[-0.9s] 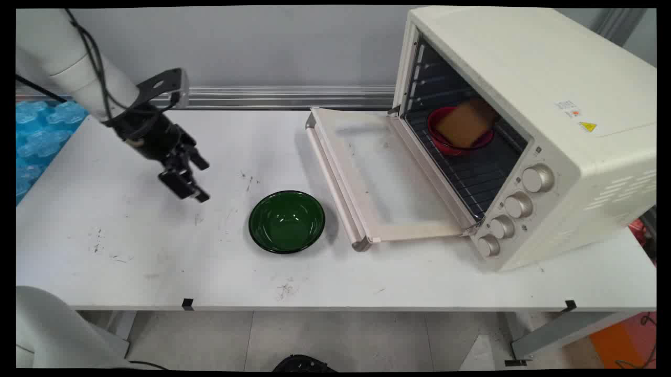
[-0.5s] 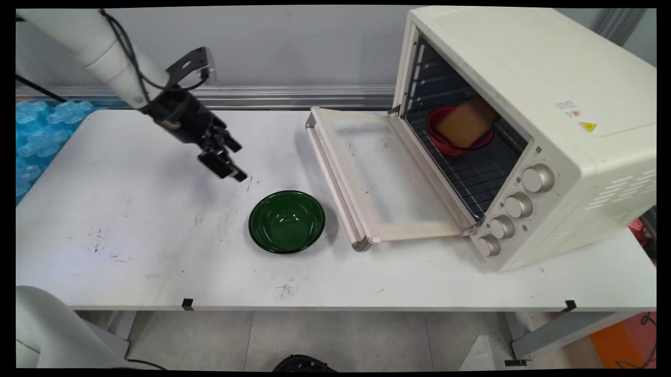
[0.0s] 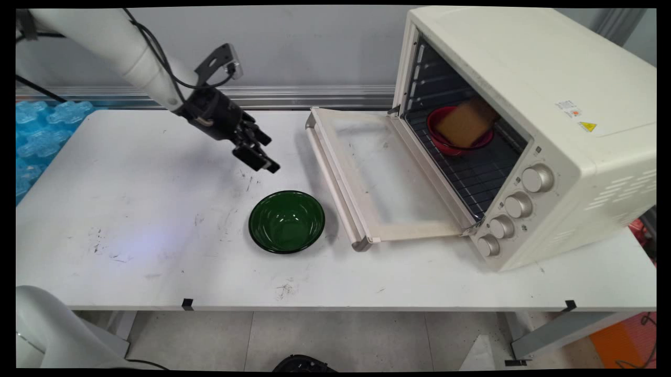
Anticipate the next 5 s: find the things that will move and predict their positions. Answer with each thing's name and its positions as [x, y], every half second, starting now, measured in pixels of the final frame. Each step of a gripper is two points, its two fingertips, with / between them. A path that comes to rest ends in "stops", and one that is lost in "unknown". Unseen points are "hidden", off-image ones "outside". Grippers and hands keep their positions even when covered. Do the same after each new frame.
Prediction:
oven door with glass window: [381, 172] [381, 172] [381, 172] [381, 172] [381, 172] [381, 172] [381, 169] [384, 164] [393, 153] [403, 144] [407, 141]
robot gripper: [276, 169]/[268, 140] [293, 169]/[291, 159] [305, 170]/[306, 164] [312, 177]/[314, 172] [319, 180]/[321, 175] [325, 182]/[326, 177] [328, 177]/[329, 172] [334, 166]/[335, 161] [347, 144]/[348, 139] [358, 127]/[359, 122] [361, 123]/[362, 117]

